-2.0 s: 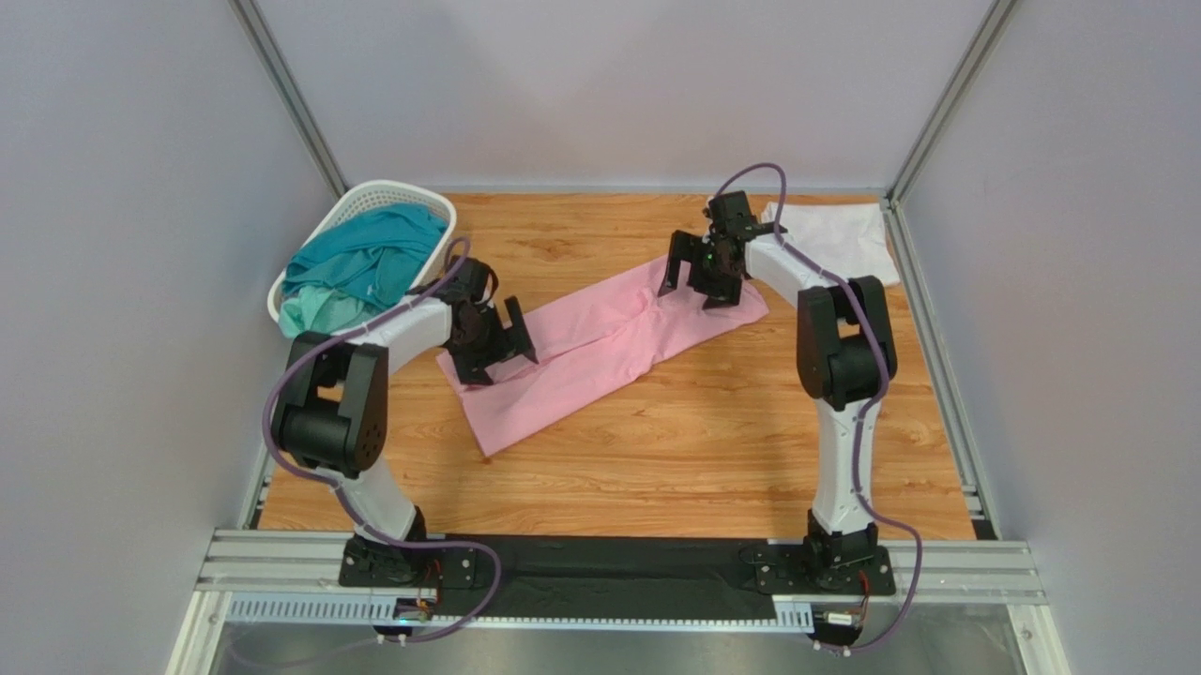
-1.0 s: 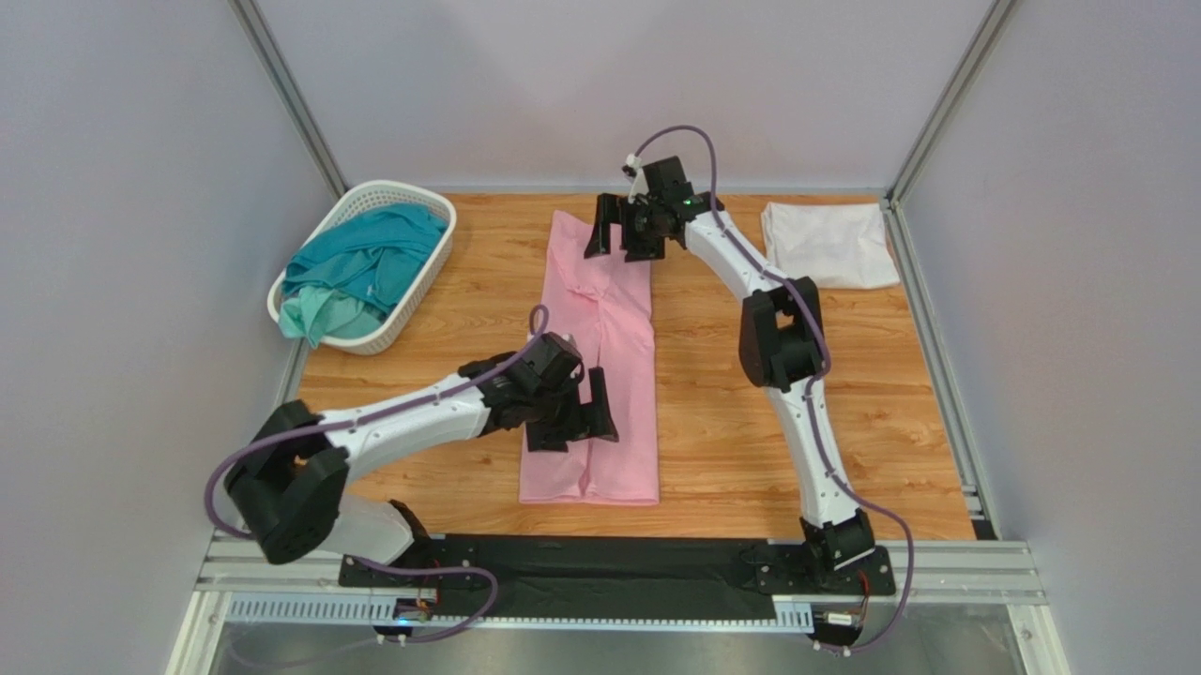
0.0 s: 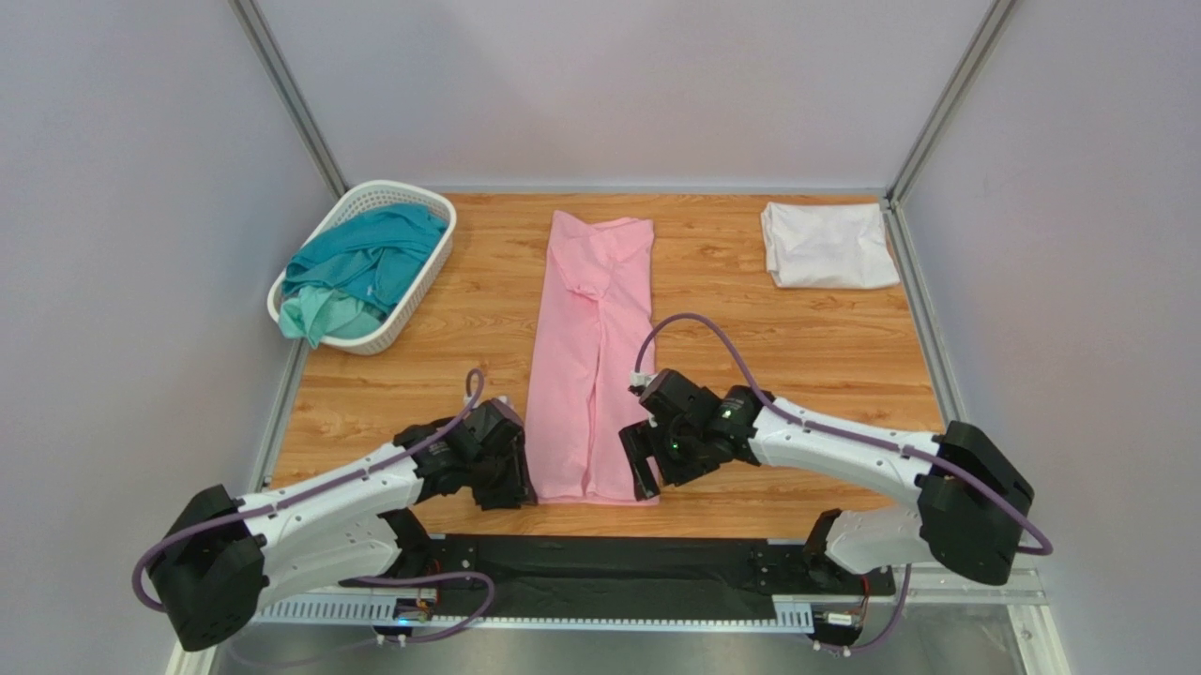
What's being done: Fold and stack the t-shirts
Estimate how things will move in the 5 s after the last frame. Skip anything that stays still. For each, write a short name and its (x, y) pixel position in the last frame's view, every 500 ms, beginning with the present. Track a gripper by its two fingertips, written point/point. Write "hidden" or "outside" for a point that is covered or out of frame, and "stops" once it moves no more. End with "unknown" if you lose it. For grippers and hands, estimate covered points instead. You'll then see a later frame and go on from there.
pink t-shirt: (595, 362) (595, 361) (593, 358) (595, 318) (595, 305) (595, 297) (596, 294) (597, 294) (597, 294) (594, 296) (592, 316)
robot's left gripper: (519, 504)/(536, 500) (532, 497)/(532, 497) (538, 483)/(538, 483) (547, 378)/(547, 378) (551, 311)/(551, 311) (560, 285)/(560, 285) (543, 290)/(571, 282) (523, 326)/(564, 313) (533, 370)/(548, 363) (541, 370)/(541, 370) (530, 394)/(530, 394)
robot's right gripper: (637, 495)/(676, 479) (648, 502)/(655, 500) (650, 476)/(650, 476) (643, 365)/(643, 365) (645, 311)/(645, 311) (644, 289)/(644, 289) (633, 286)/(659, 285) (635, 315)/(680, 315) (641, 365)/(672, 366) (646, 372)/(656, 372) (653, 390)/(653, 390)

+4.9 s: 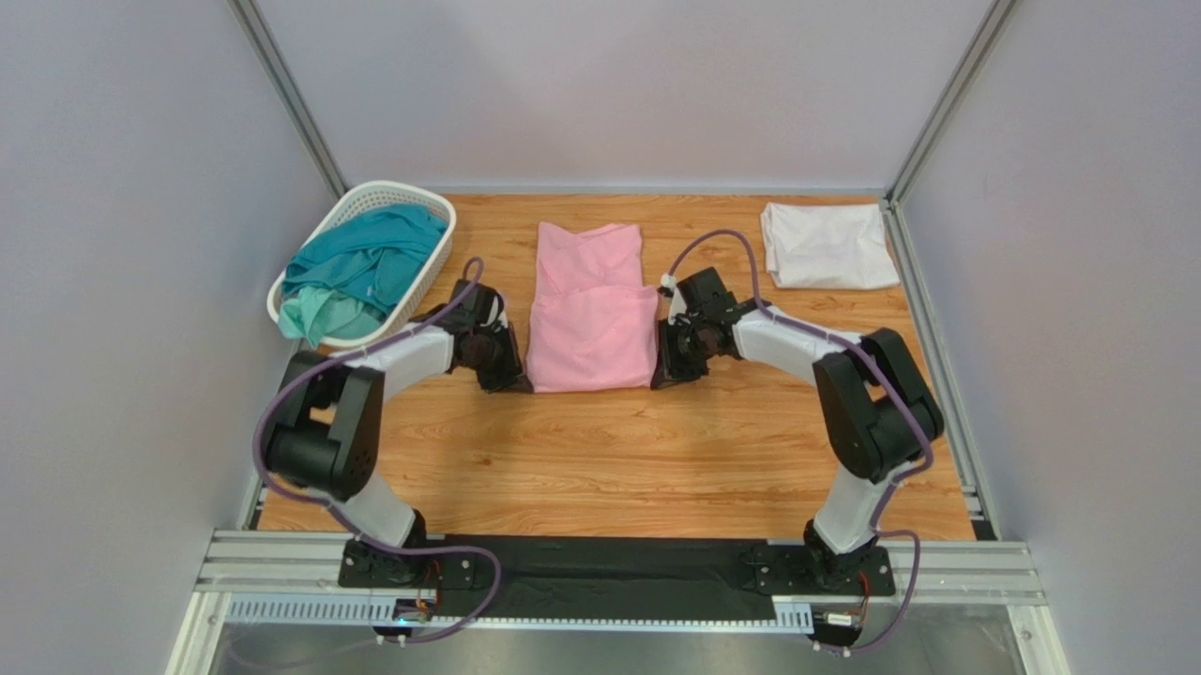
pink t-shirt: (591, 311) (600, 358) (591, 372) (595, 362) (599, 352) (588, 347) (584, 345) (581, 343) (567, 339) (667, 298) (753, 250)
robot's left gripper: (533, 388)/(533, 388) (512, 385)/(512, 385) (511, 339)/(511, 339) (534, 299)/(534, 299) (546, 301)/(546, 301) (512, 301)/(556, 284) (473, 334)/(520, 316) (459, 378)/(507, 359) (456, 382)/(504, 362) (434, 385)/(484, 364) (429, 390)/(480, 370)
robot's right gripper: (652, 385)/(652, 385) (654, 409)/(654, 409) (659, 378)/(659, 378) (669, 341)/(669, 341) (669, 325)/(672, 326) (650, 309)/(689, 318) (623, 343)/(665, 343) (623, 345)/(650, 345) (614, 334)/(615, 334) (705, 282)/(706, 282) (796, 220)/(796, 220)

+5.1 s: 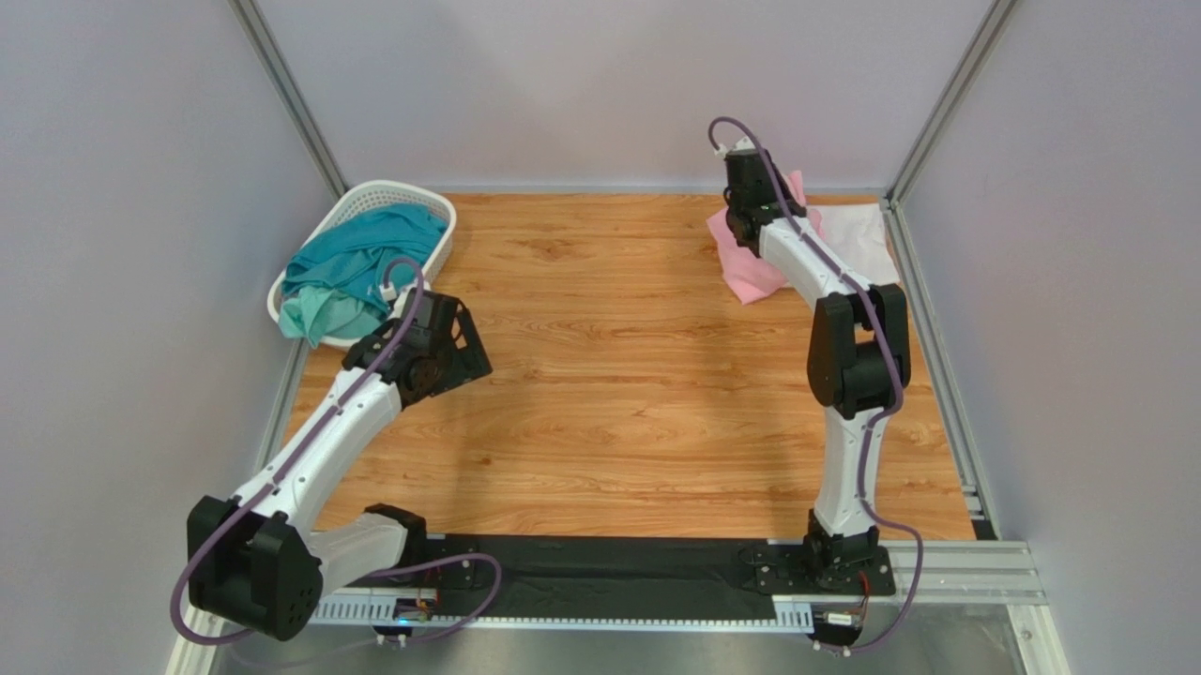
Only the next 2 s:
pink t-shirt: (766, 242) (800, 214) (814, 219) (825, 236) (826, 236)
robot's left gripper: (429, 389)/(479, 368) (428, 383)/(478, 363) (429, 381)/(480, 361) (429, 374)/(480, 354) (411, 361)/(462, 336)
robot's right gripper: (803, 212)/(803, 212) (836, 180)/(836, 180) (854, 192)/(855, 192) (856, 233)/(907, 228) (843, 240)/(899, 258)

